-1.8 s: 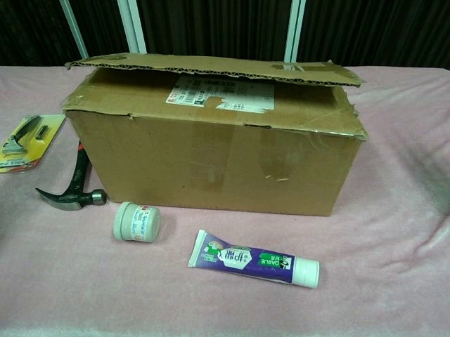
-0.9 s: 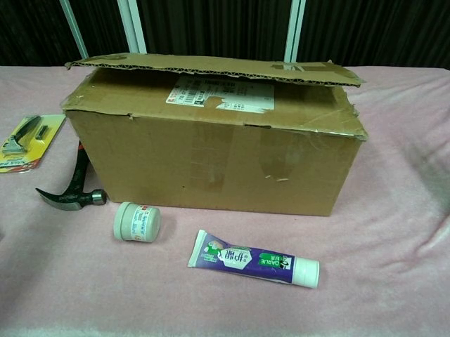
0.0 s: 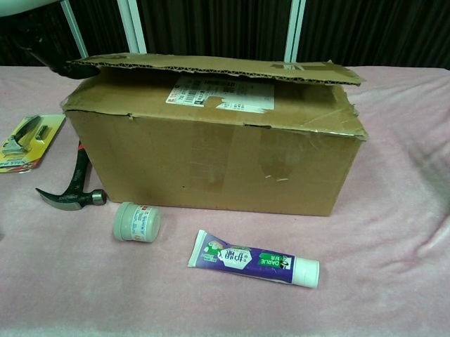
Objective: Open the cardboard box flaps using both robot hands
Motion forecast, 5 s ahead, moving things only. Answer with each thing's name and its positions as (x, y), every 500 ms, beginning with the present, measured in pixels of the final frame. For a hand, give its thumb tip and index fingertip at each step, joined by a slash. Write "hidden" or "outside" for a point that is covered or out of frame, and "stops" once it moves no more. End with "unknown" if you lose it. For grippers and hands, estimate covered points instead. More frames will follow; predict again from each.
brown cardboard box: (215, 133) (217, 116) (217, 116) (216, 126) (215, 133) (215, 133) (215, 133) (215, 133) (215, 134) (215, 133) (214, 124)
left robot hand: (96, 71)/(91, 42) (127, 1)/(121, 0) outside outside outside outside outside outside outside outside outside
right robot hand: outside outside outside outside outside outside outside (310, 35)/(294, 20) (304, 60)/(288, 49) (297, 62)/(281, 57) (286, 40)/(271, 38)

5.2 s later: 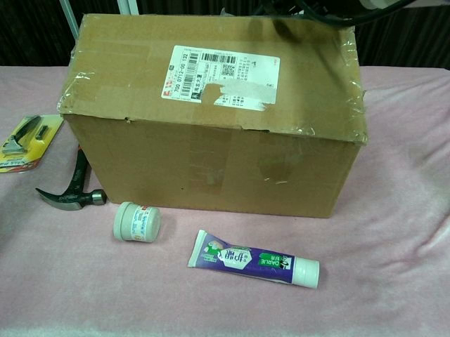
brown cardboard box: (214, 116) (213, 107) (214, 105) (215, 104) (213, 118) (204, 167) (205, 166) (205, 166) (205, 166) (204, 166) (201, 163)
left robot hand: outside outside outside outside outside outside outside (36, 63)/(51, 60) (157, 54)/(167, 45) (200, 94)/(207, 87) (183, 83)/(192, 84)
right robot hand: (280, 21)/(266, 20) outside outside outside outside (312, 14)/(301, 4) outside outside outside outside outside

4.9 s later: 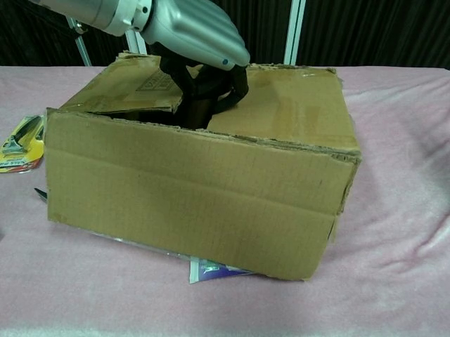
brown cardboard box: (202, 164) (195, 157) (188, 151) (184, 149) (182, 149) (187, 159) (193, 161) stops
left robot hand: (190, 95)/(196, 93) (157, 37)/(173, 45) outside outside outside outside outside outside outside outside outside
right robot hand: outside outside outside outside outside outside outside outside outside (180, 70)/(158, 66) (206, 100)/(193, 97)

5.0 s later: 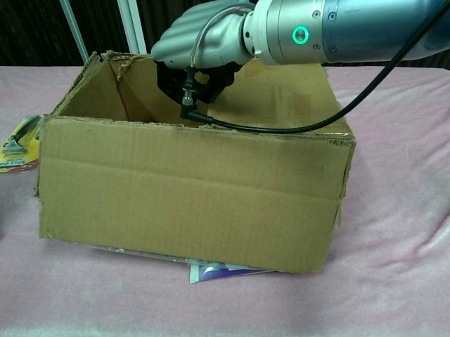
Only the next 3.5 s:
brown cardboard box: (193, 161) (199, 160) (202, 156) (203, 156) (206, 154) (210, 152) (206, 157) (204, 160)
right robot hand: (206, 100)/(193, 97) (239, 102)/(224, 98) (259, 55)/(240, 53) (320, 7)/(295, 6) outside outside outside outside

